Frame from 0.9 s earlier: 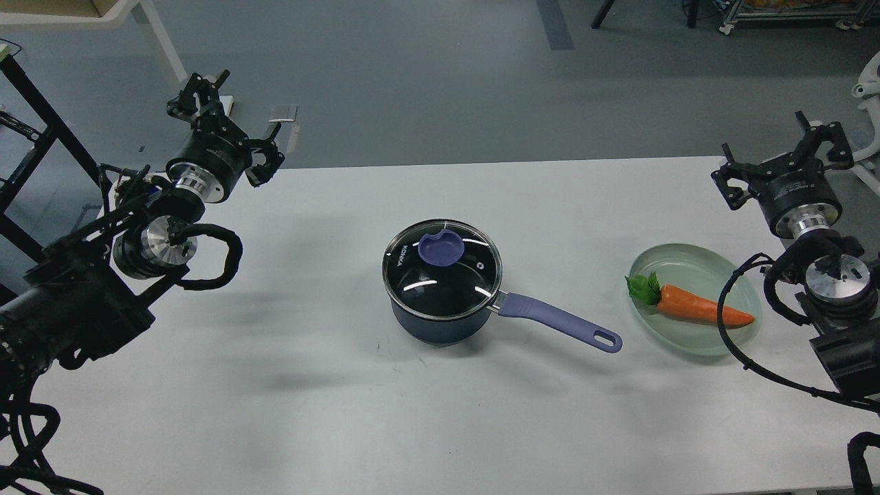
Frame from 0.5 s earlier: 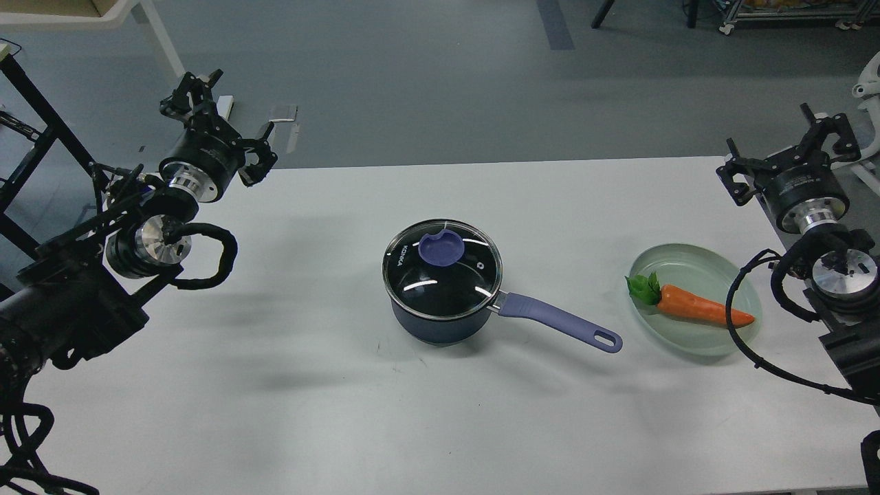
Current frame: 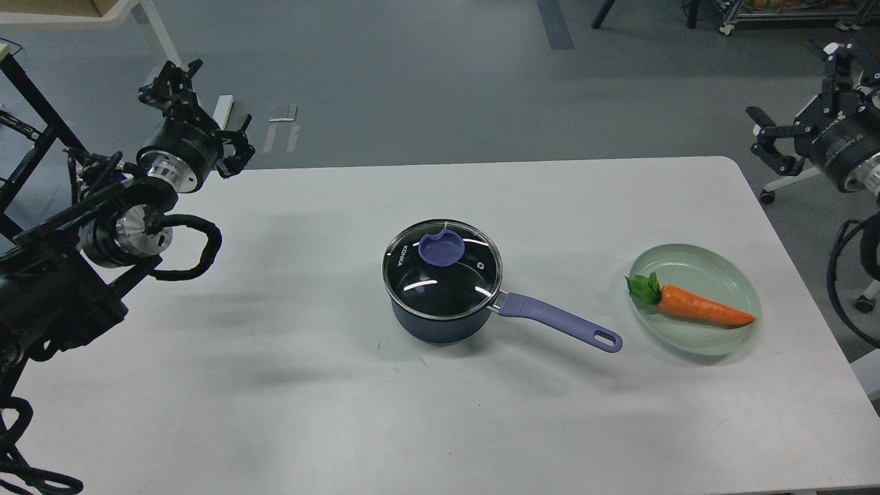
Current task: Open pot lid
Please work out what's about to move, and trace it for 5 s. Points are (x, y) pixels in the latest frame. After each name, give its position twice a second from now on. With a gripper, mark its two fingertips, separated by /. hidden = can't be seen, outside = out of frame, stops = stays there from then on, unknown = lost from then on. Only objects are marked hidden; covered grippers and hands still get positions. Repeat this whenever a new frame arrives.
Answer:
robot's left gripper: (194, 60)/(240, 110) (214, 32)/(244, 89) (217, 12)/(245, 72) (222, 8)/(250, 69) (224, 7)/(252, 67) outside/(251, 61) outside/(347, 46) (551, 150)/(507, 123) (511, 228)/(483, 177) (476, 254)/(449, 208) (472, 259)/(451, 230)
robot's right gripper: (801, 40)/(752, 101) (676, 54)/(692, 98) (575, 213)/(616, 196) (556, 320)/(582, 291) (549, 335)/(568, 311) (554, 334)/(566, 318) (556, 331)/(565, 319) stops

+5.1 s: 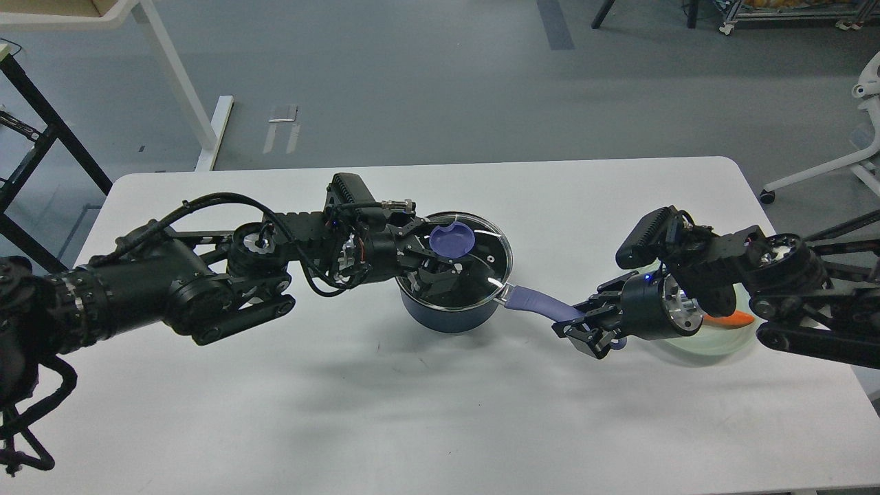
glass lid with purple knob: (454, 261) (400, 216) (292, 202) (221, 278) (211, 289) (212, 295) stops
robot's left gripper: (469, 258)/(452, 235) (459, 234)/(446, 216) (309, 182)/(291, 167) (225, 269)/(207, 257) (213, 284)/(194, 271) (218, 296)/(186, 270) (210, 213)/(162, 198) (144, 67)/(120, 104) (134, 10)/(160, 68) (139, 19)/(190, 71) (170, 62)/(223, 107)
robot's right gripper: (559, 329)/(567, 318) (560, 328)/(568, 317) (568, 326)/(577, 315) (572, 324)/(581, 313) (573, 324)/(582, 313) (572, 323)/(581, 311) (567, 330)/(591, 299) (573, 233)/(613, 203) (598, 54)/(626, 85) (643, 19)/(620, 87) (712, 54)/(650, 95)

